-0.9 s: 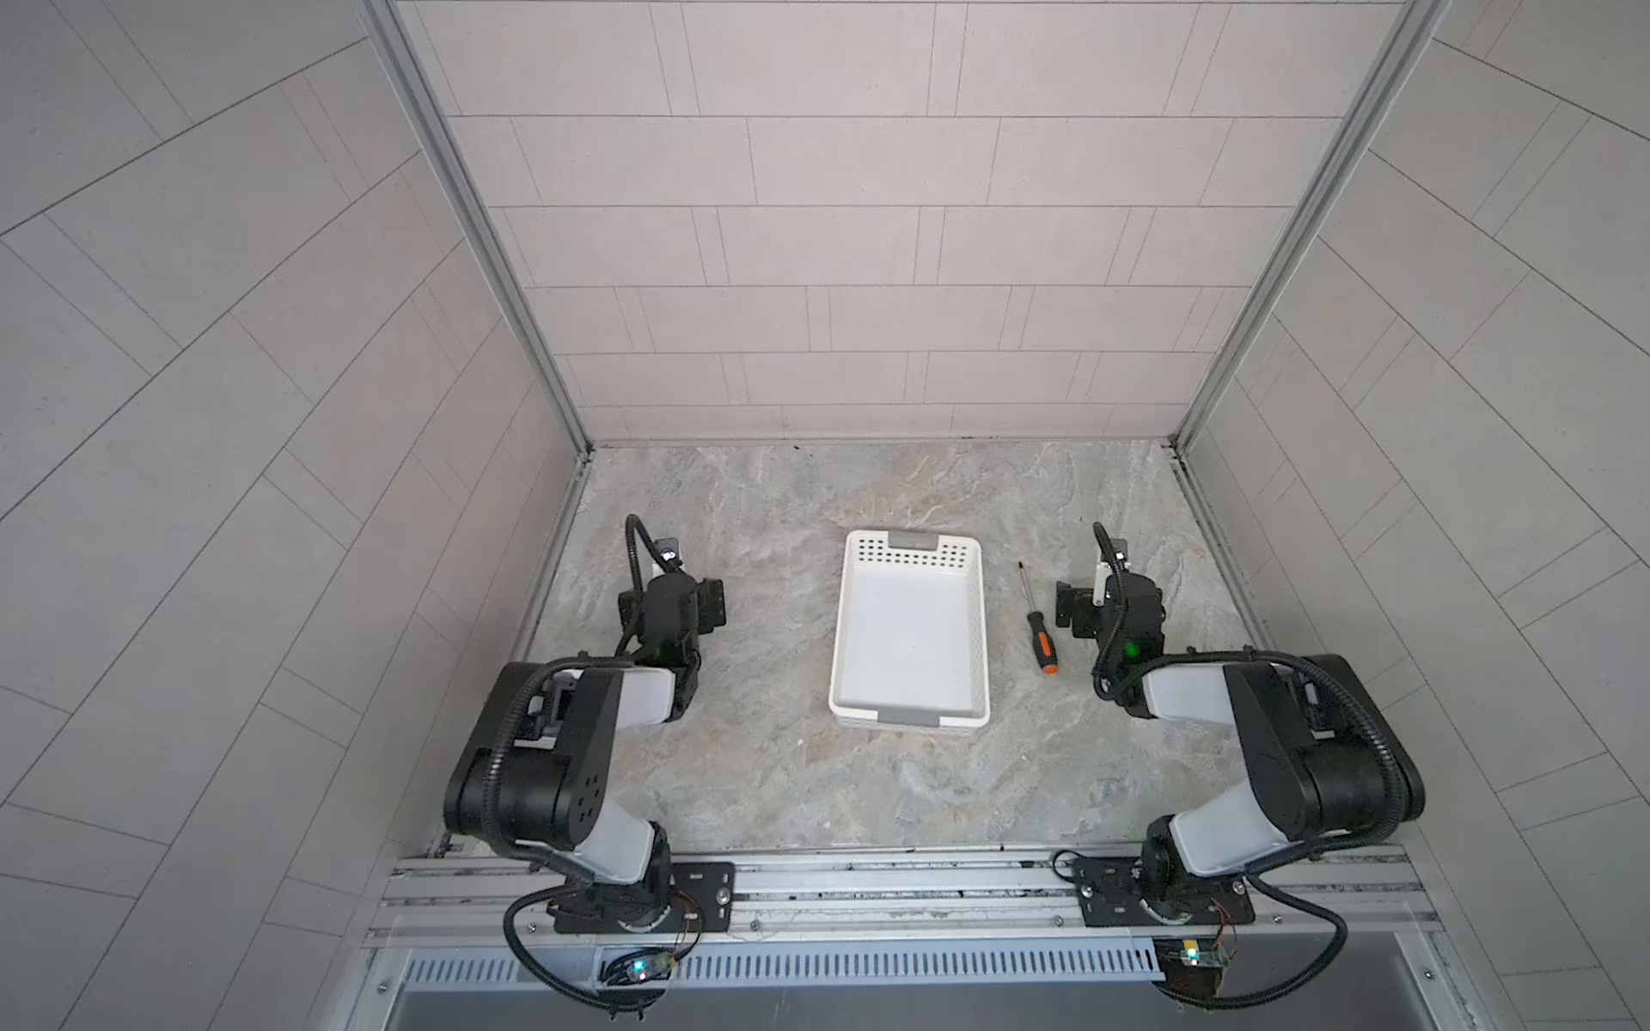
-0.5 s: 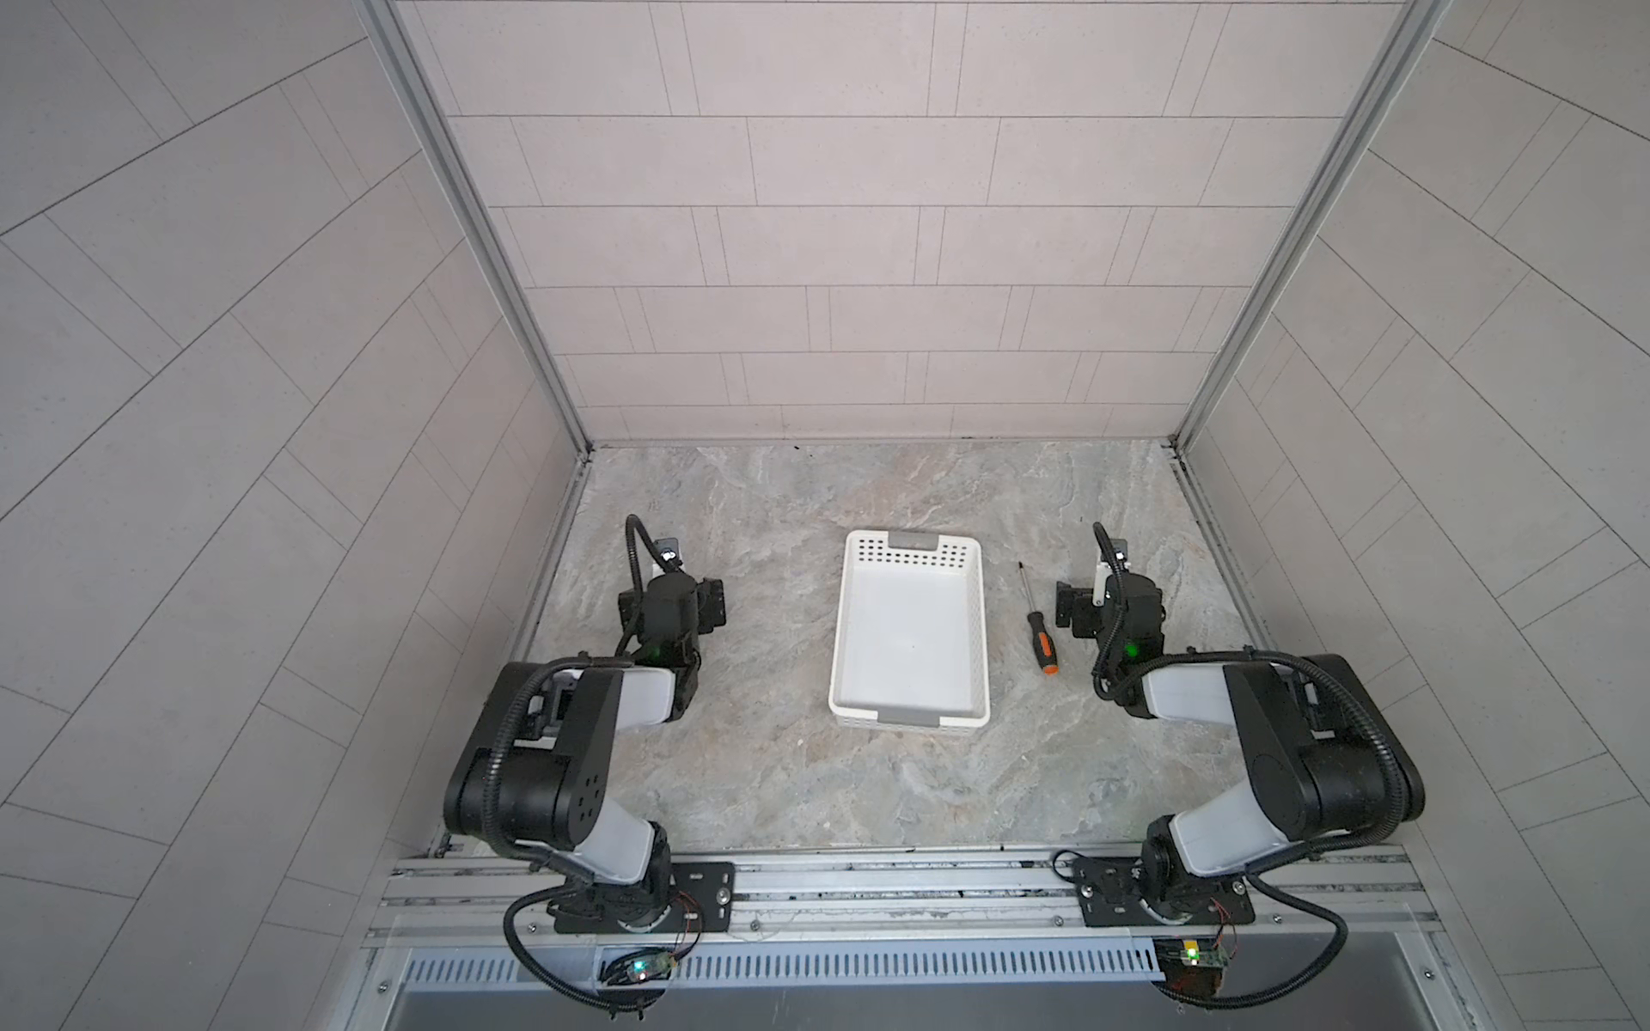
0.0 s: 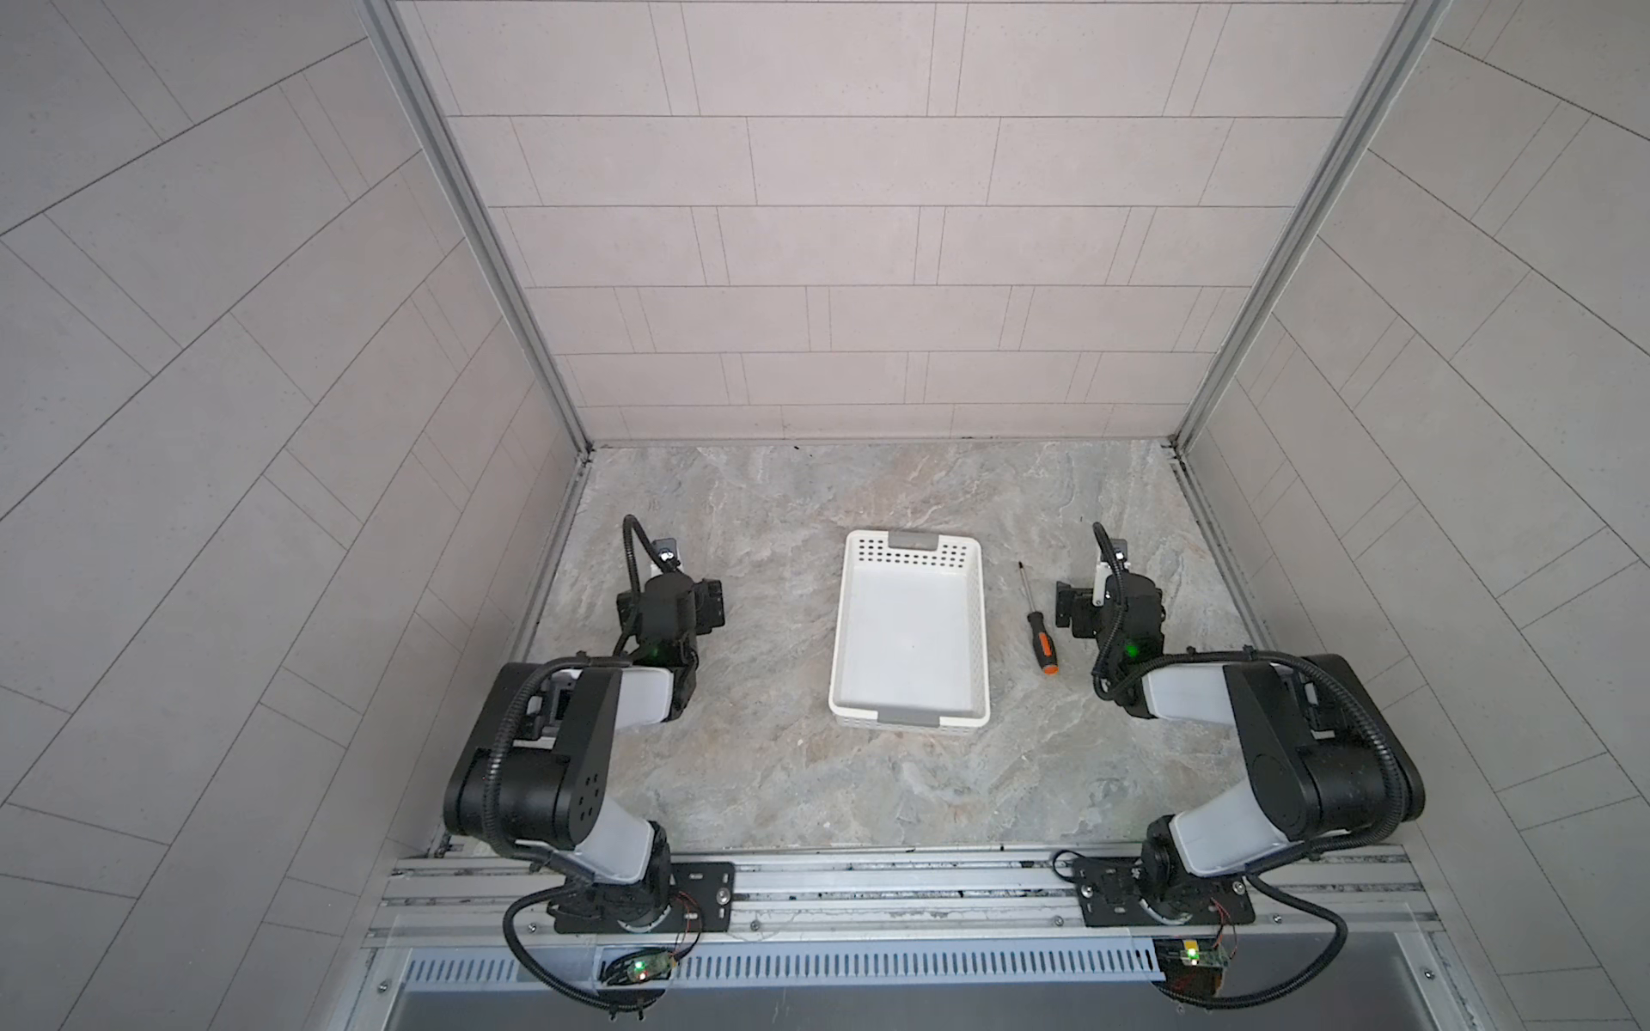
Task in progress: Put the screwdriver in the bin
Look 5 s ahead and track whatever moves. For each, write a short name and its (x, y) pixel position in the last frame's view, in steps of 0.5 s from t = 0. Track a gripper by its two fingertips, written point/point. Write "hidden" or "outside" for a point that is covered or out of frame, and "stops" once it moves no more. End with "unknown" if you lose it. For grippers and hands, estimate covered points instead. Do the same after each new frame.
black and orange screwdriver: (1039, 626) (1039, 626) (1039, 626) (1039, 626) (1039, 626) (1036, 629) (1047, 611) (962, 611) (917, 627) stops
left gripper: (629, 595)/(712, 583) (614, 552)/(701, 539) (647, 562)/(722, 559) (644, 575)/(717, 575) (634, 580)/(704, 577) stops
right gripper: (1062, 585)/(1147, 595) (1090, 534)/(1183, 552) (1057, 562)/(1137, 562) (1021, 608)/(1070, 603) (1018, 624)/(1060, 619) (1026, 626)/(1049, 624) (1036, 610)/(1060, 605) (952, 617)/(975, 608) (905, 633)/(928, 622) stops

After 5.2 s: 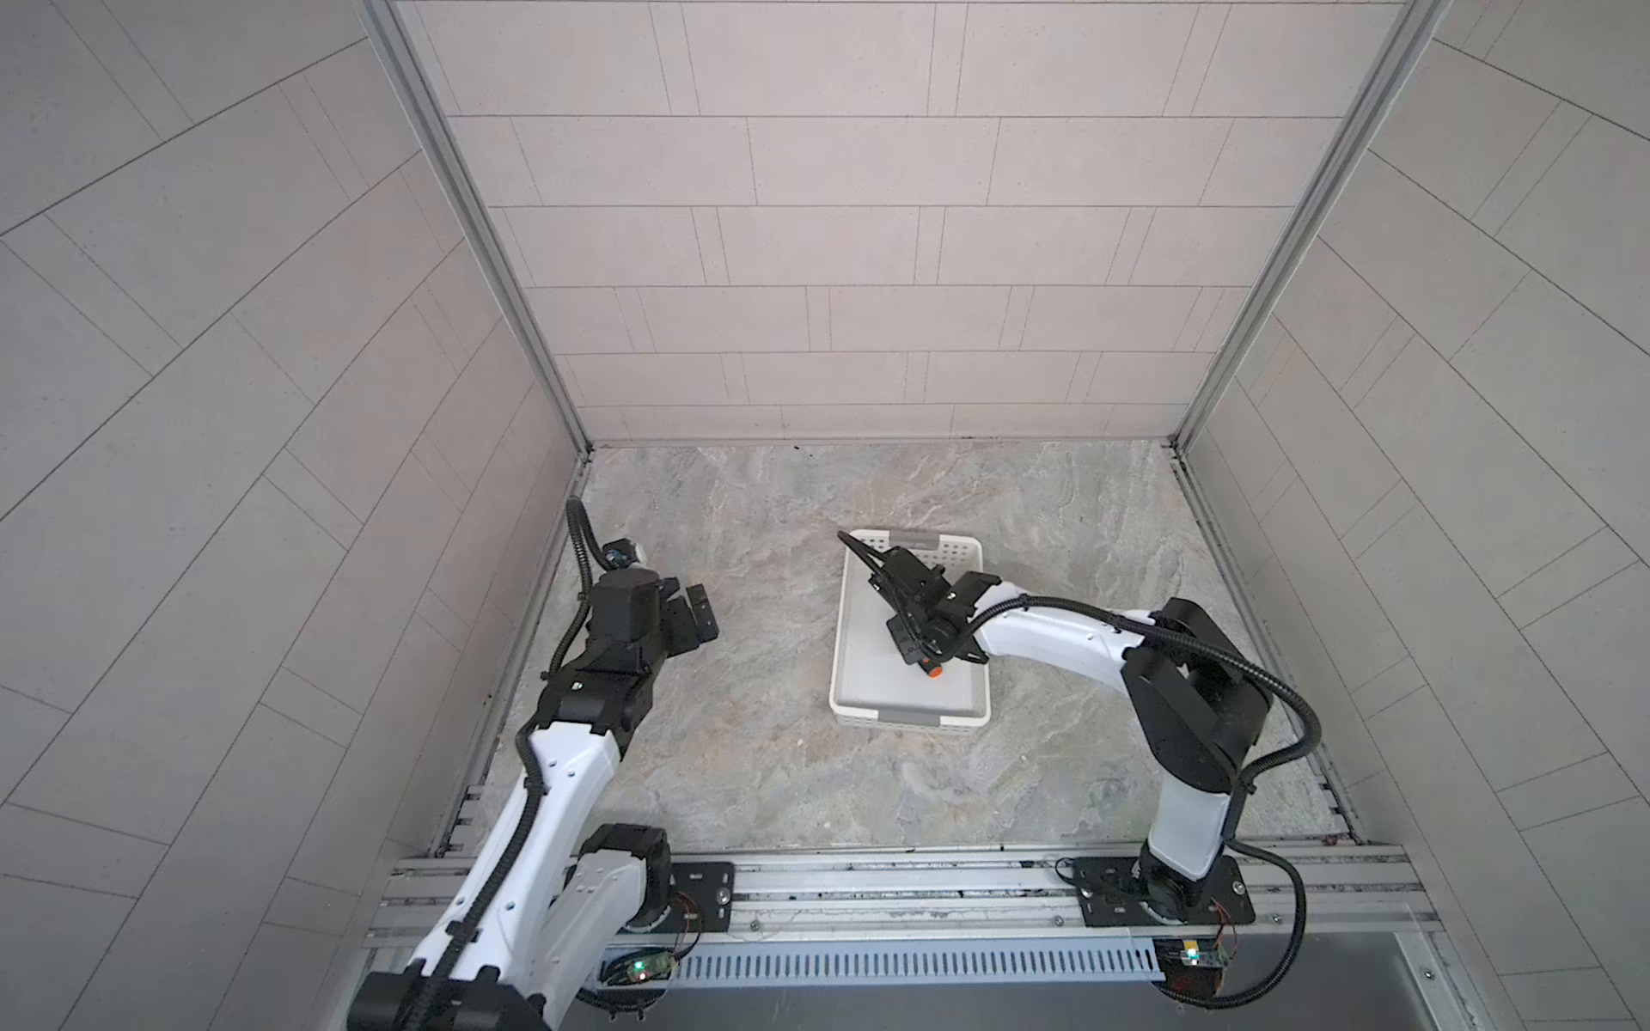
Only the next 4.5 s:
left gripper: (627, 588)/(699, 585) (621, 593)/(696, 588) (596, 610)/(681, 593) (586, 619)/(678, 594) (604, 613)/(698, 594) (630, 597)/(719, 590) stops
right gripper: (895, 631)/(938, 613) (941, 588)/(1006, 570) (1017, 584)/(1104, 577) (1049, 585)/(1149, 583) (1058, 592)/(1159, 589) (1071, 595)/(1165, 596) (1062, 591)/(1152, 597) stops

